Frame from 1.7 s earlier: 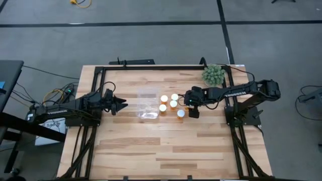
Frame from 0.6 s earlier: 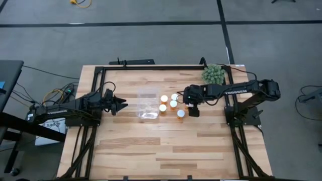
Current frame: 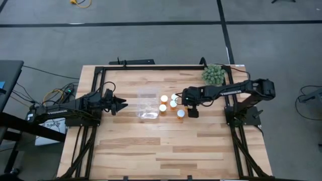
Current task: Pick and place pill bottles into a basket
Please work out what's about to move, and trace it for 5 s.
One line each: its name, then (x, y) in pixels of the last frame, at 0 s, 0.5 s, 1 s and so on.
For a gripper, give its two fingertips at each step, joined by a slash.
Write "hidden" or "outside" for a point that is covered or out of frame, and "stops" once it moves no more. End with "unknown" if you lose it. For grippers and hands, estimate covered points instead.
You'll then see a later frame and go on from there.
orange pill bottle with white cap: (188, 106) (188, 106) (187, 106) (187, 106) (187, 105) (184, 103) (179, 100) (175, 97) (162, 100) (153, 103) (150, 106)
robot's right gripper: (187, 110)/(188, 101) (187, 110)/(187, 101) (187, 109)/(187, 100) (187, 108)/(187, 102) (189, 109)/(189, 102) (186, 105)/(185, 99) (181, 100)/(180, 92) (173, 98)/(172, 91) (159, 101)/(156, 93) (153, 106)/(151, 99) (150, 108)/(148, 101)

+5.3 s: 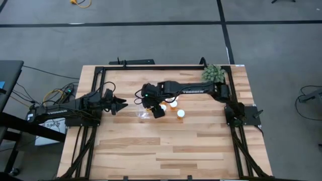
orange pill bottle with white cap: (149, 108) (153, 111) stops
robot's left gripper: (126, 101)/(128, 105) (126, 101)/(128, 105) (126, 101)/(128, 105) (126, 101)/(128, 105) (126, 101)/(128, 105) (126, 101)/(128, 105) (126, 100)/(128, 105) (128, 101)/(128, 108) (128, 102)/(128, 109) (126, 107)/(125, 114) (126, 106)/(125, 114)
robot's right gripper: (150, 110)/(148, 103) (153, 112)/(150, 106) (154, 113)/(151, 106) (154, 113)/(151, 106) (152, 112)/(149, 104) (151, 98)/(149, 90) (171, 93)/(171, 84) (176, 97)/(177, 88) (188, 98)/(189, 89) (192, 108)/(195, 100) (185, 114)/(188, 107)

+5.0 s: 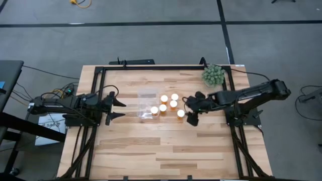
robot's right gripper: (185, 114)/(188, 107) (183, 118)/(185, 111) (182, 115)/(184, 108) (181, 118)/(182, 111) (181, 117)/(182, 109) (178, 115)/(180, 107) (179, 113)/(181, 106) (180, 113)/(181, 106) (180, 113)/(181, 106) (182, 113)/(182, 106) (184, 114)/(182, 106)

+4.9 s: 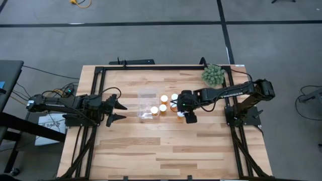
robot's right gripper: (183, 114)/(182, 106) (193, 115)/(191, 107) (194, 119)/(195, 112) (192, 120)/(194, 113) (189, 120)/(191, 114) (187, 119)/(189, 113) (184, 120)/(186, 113) (183, 118)/(185, 111) (182, 119)/(183, 111) (179, 119)/(180, 112) (176, 121)/(176, 113)

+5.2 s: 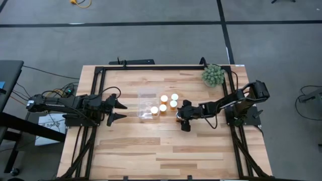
orange pill bottle with white cap: (179, 117) (179, 116) (178, 114) (174, 107) (166, 95) (159, 87) (145, 94) (143, 106) (143, 110) stops
robot's right gripper: (176, 121)/(177, 113) (177, 120)/(178, 115) (176, 119)/(177, 113) (172, 113)/(172, 107) (163, 97)/(164, 91) (155, 90)/(156, 85) (142, 98)/(142, 92) (142, 109)/(142, 104) (143, 112)/(143, 106) stops

